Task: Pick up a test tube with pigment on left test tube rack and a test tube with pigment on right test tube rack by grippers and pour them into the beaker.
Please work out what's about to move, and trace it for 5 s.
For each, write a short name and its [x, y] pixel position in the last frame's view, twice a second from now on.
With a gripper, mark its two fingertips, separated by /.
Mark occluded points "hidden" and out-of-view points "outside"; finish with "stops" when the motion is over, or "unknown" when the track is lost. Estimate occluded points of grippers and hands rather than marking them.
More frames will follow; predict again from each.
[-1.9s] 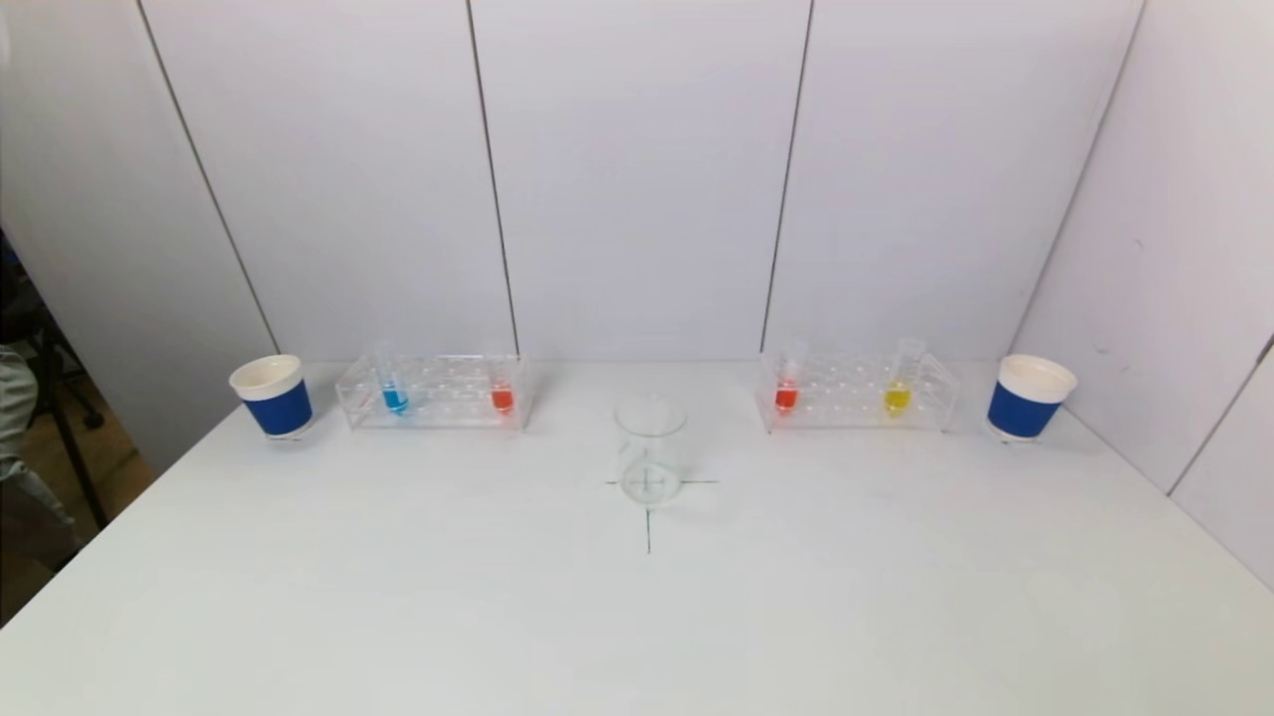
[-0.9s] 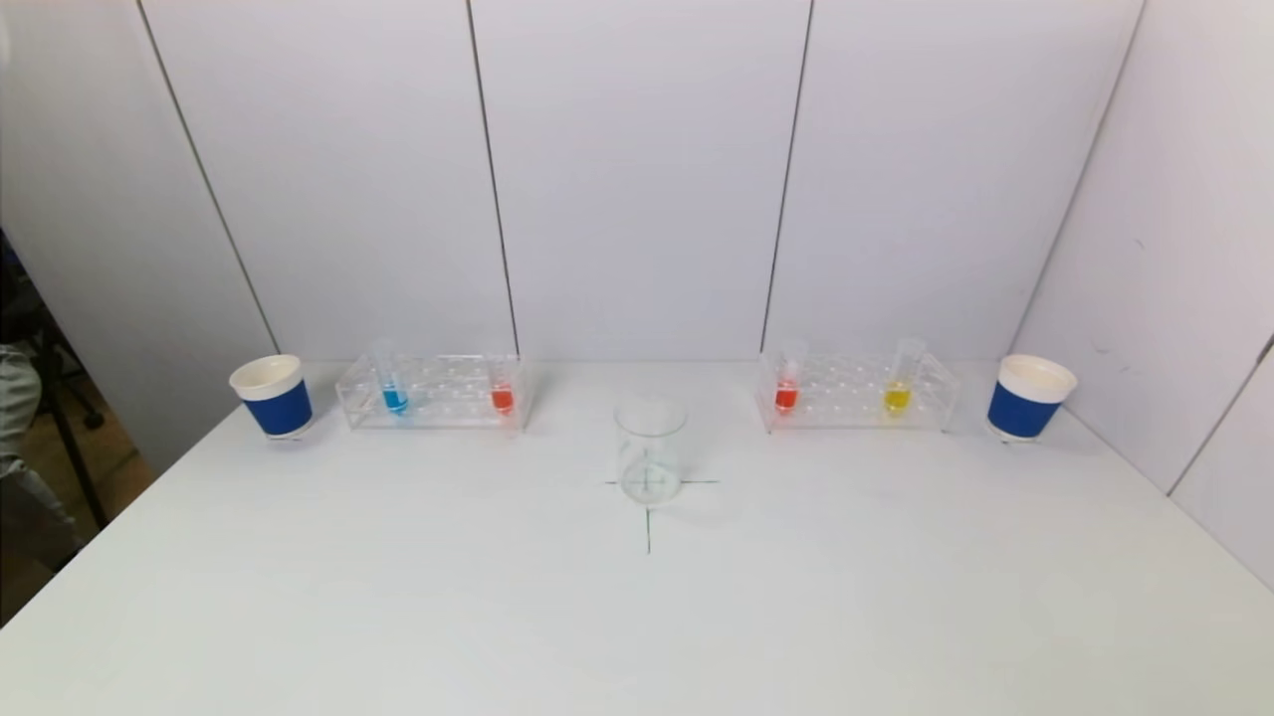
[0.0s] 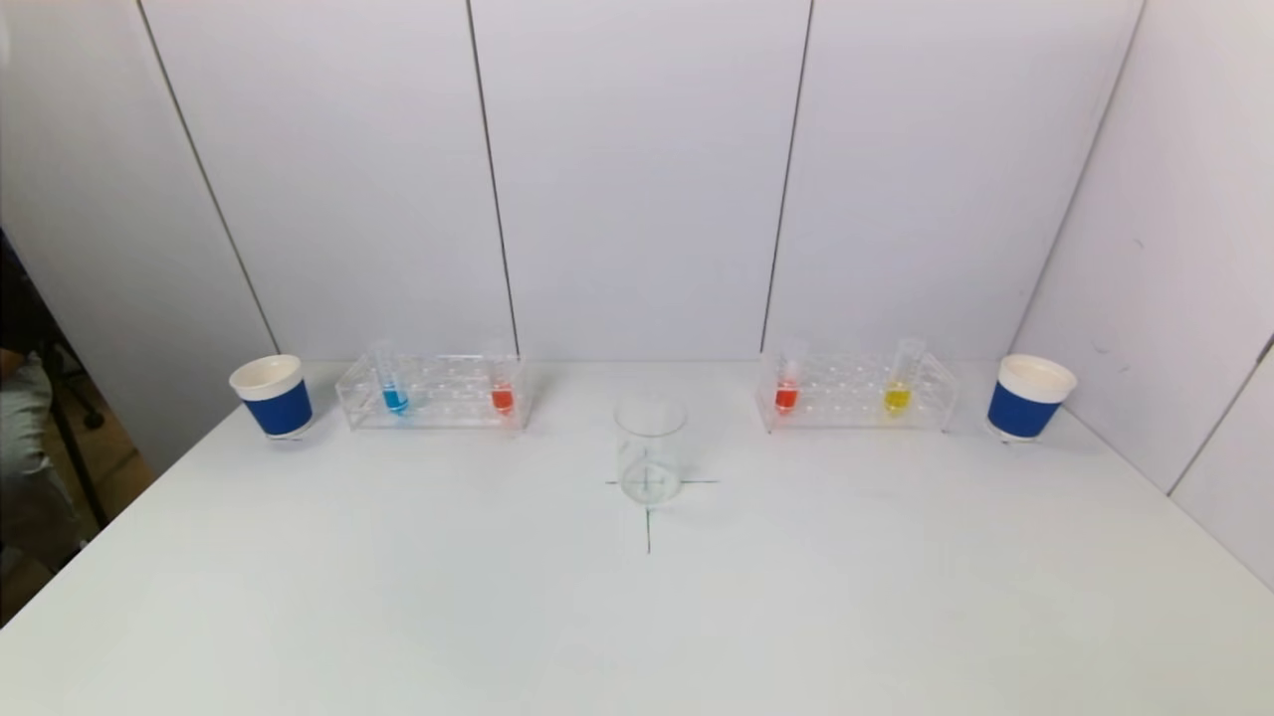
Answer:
robot's left gripper: outside outside/[120, 315] [150, 327]/[272, 321] [246, 339]/[340, 337] [294, 348]/[374, 347] [315, 353]/[389, 353] [323, 344]/[394, 344] [326, 343]/[397, 344] [342, 342]/[413, 345] stops

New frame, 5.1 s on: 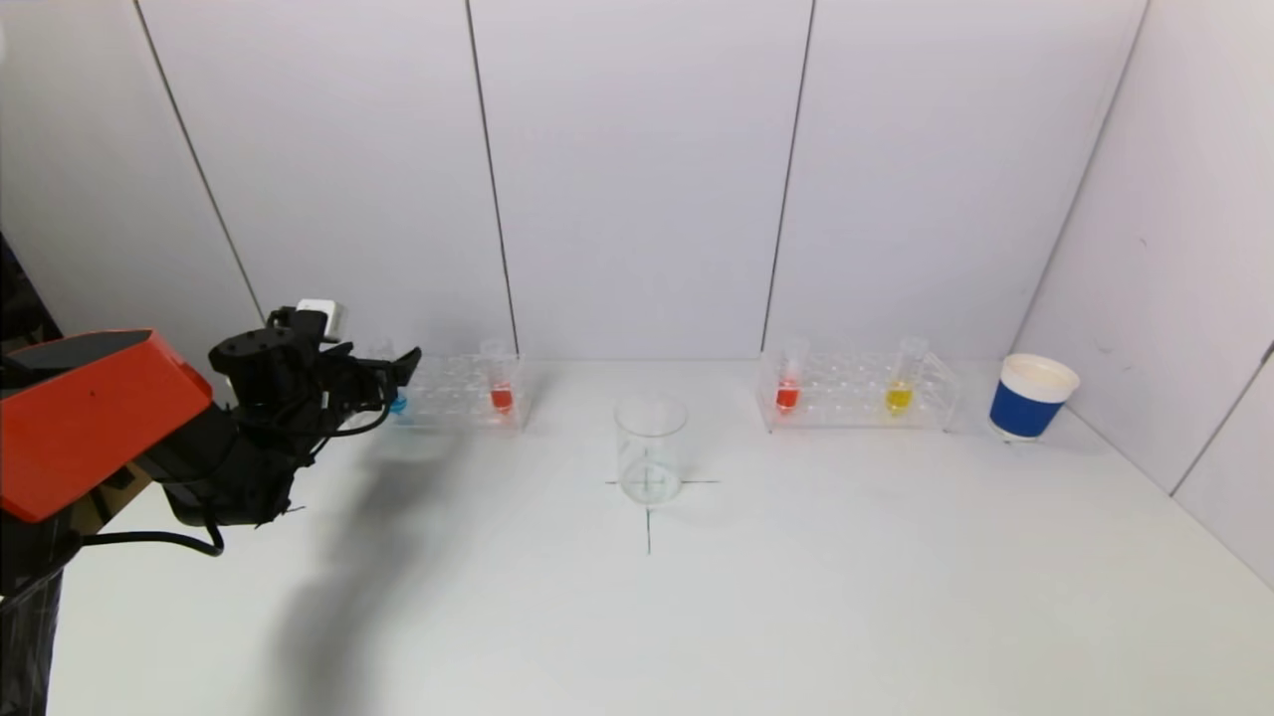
test tube with blue pigment: [390, 380] [390, 380] [390, 380] [386, 371] [378, 348] [366, 318] [362, 285] [411, 258] [494, 262] [548, 283] [562, 307]
robot's left gripper: [347, 340]/[409, 343] [370, 342]/[386, 342] [370, 342]/[386, 343] [367, 334]/[383, 335] [357, 309]/[374, 310] [345, 276]/[362, 277] [335, 242]/[353, 242] [389, 206]/[408, 208] [492, 214]/[508, 220] [556, 236]/[570, 247] [575, 262]/[586, 276]

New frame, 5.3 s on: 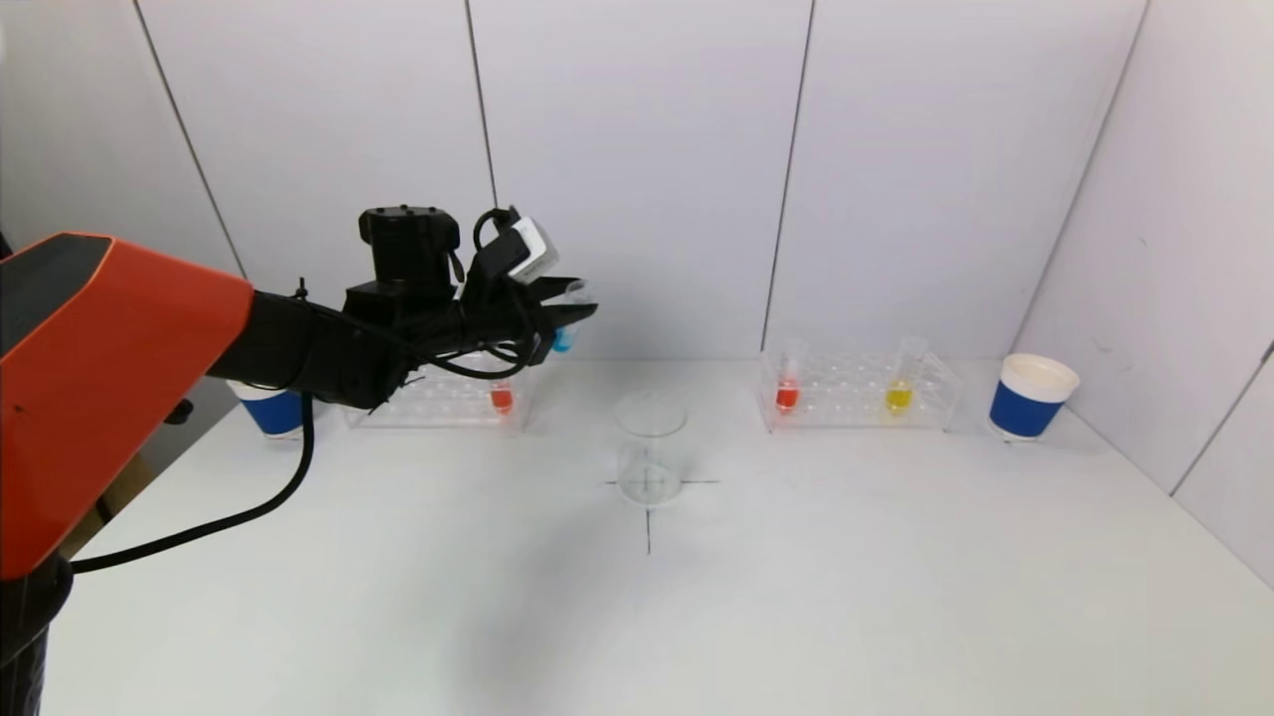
test tube with blue pigment: [569, 320] [582, 333] [601, 350] [607, 359] [611, 364] [613, 349] [617, 343] [622, 342] [625, 341] [628, 345] [629, 354]
robot's left gripper: [580, 276]/[590, 291] [597, 297]/[604, 315] [624, 321]/[629, 340] [634, 336]/[635, 356] [634, 343]/[632, 363] [635, 328]/[634, 347] [642, 321]/[641, 340] [645, 328]/[644, 347] [646, 330]/[643, 348] [651, 337]/[648, 355] [649, 347]/[644, 363]

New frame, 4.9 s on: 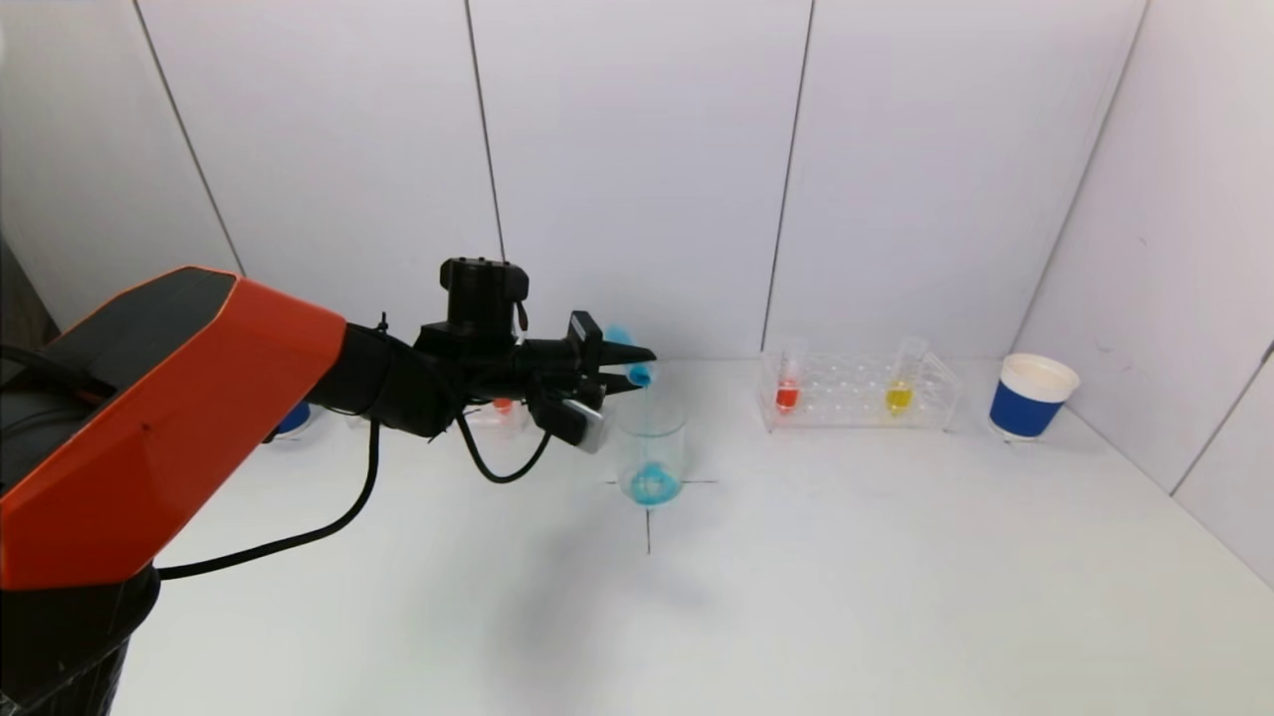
test tube with blue pigment: [629, 356] [628, 350] [628, 345] [626, 337] [619, 323] [613, 309] [593, 264] [550, 180] [475, 125] [306, 105] [158, 123]
robot's left gripper: [651, 349]/[646, 366] [649, 345]/[643, 361] [648, 345]/[642, 360] [649, 337]/[641, 351] [649, 337]/[641, 352] [645, 322]/[640, 340] [628, 229]/[628, 251] [583, 135]/[592, 157] [481, 64]/[501, 78] [251, 10]/[280, 18] [95, 50]/[127, 51]

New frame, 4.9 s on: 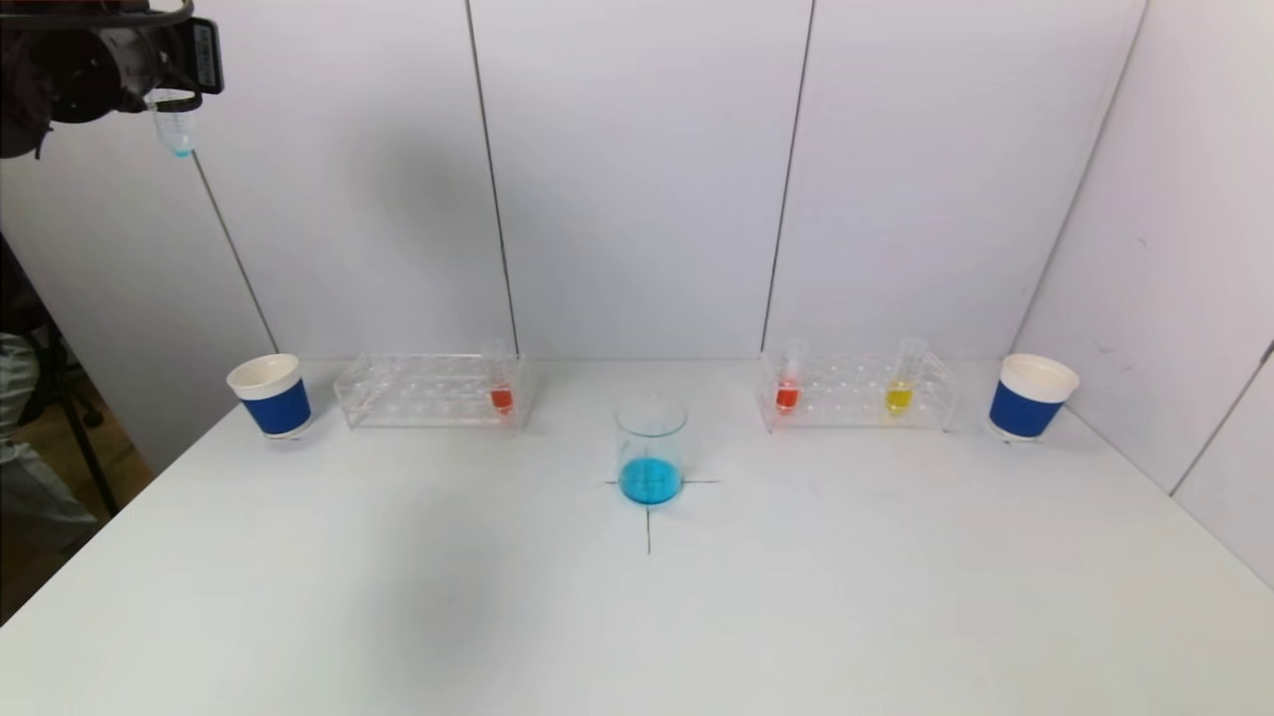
test tube with blue pigment: [169, 109] [126, 162] [141, 210] [185, 253] [218, 295] [238, 328] [254, 355] [265, 373] stops
robot's left gripper: [123, 31]/[155, 35] [61, 92]/[91, 90] [108, 153]/[135, 150] [160, 199]/[184, 197] [188, 246]/[210, 243] [209, 286]/[230, 283] [226, 311]/[246, 308] [233, 331]/[253, 328] [234, 336]/[254, 333] [231, 337]/[256, 332] [200, 335]/[277, 323]

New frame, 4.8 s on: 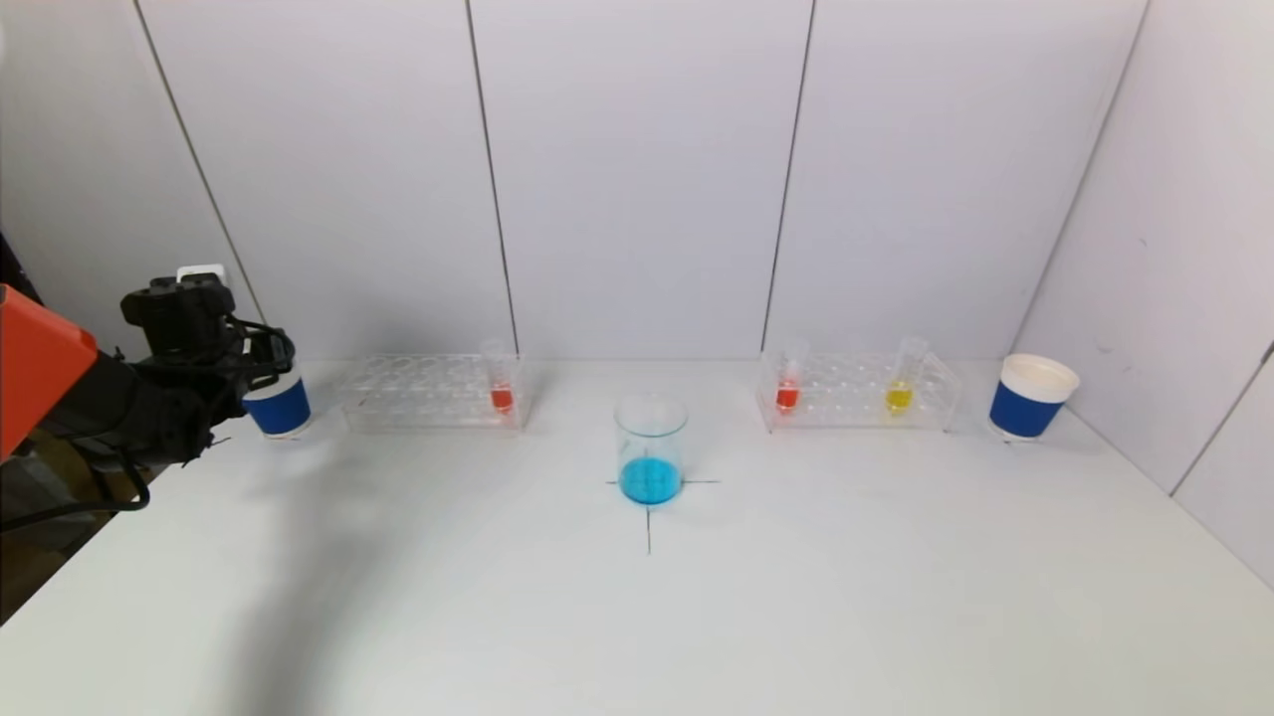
robot's left gripper: [213, 336]/[269, 327] [186, 324]/[276, 310] [108, 269]/[220, 254] outside/[110, 279] outside/[28, 405] outside outside outside outside outside outside

